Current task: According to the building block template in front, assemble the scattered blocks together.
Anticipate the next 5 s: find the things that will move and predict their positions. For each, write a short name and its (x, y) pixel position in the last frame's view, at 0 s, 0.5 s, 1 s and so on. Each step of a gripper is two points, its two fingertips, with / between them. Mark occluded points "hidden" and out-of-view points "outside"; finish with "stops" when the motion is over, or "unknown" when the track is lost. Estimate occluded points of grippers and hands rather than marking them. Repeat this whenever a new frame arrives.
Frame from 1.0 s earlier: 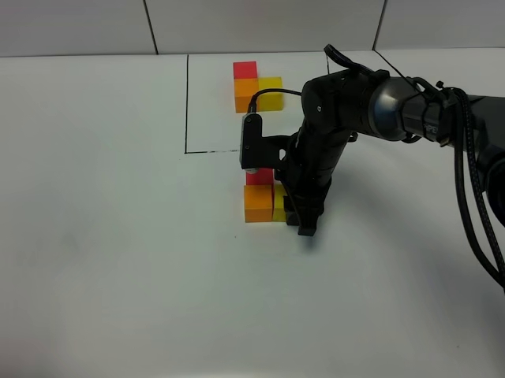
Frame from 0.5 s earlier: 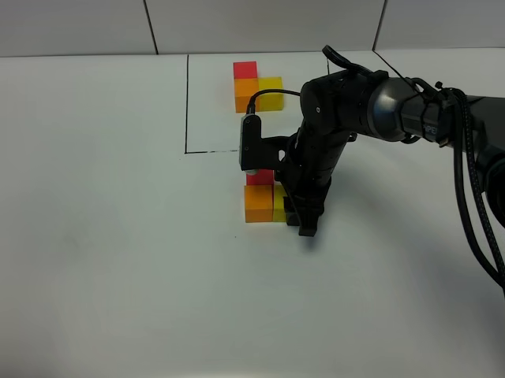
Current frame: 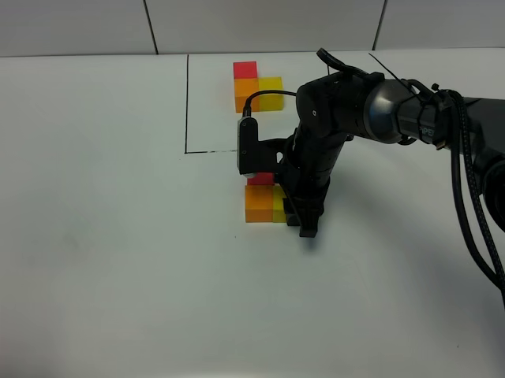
black robot gripper: (292, 222)/(290, 195) (292, 222)/(291, 195) (303, 230)/(300, 196) (325, 202)/(322, 173) (385, 146)/(383, 129) outside outside outside outside outside outside

